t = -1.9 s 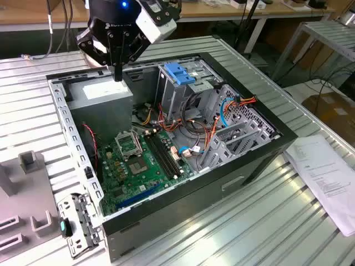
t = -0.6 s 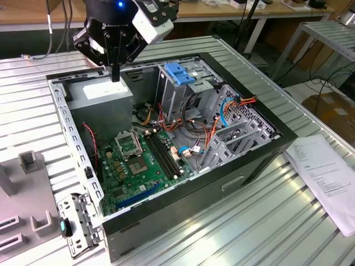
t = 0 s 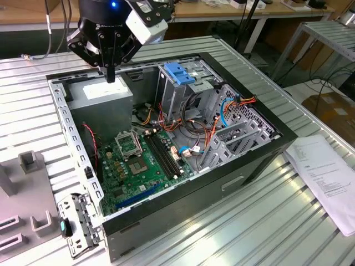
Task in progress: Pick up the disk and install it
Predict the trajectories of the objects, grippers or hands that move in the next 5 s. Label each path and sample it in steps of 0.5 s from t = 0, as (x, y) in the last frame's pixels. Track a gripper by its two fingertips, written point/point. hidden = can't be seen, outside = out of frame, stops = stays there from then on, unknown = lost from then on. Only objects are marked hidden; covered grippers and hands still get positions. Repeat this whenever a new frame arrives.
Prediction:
gripper: (112, 82)/(112, 82) (108, 82)/(108, 82) (101, 84)/(101, 84) (94, 85)/(93, 85) (83, 87)/(83, 87) (73, 89)/(72, 89) (61, 90)/(61, 90) (52, 91)/(51, 91) (37, 92)/(37, 92) (17, 95)/(17, 95) outside

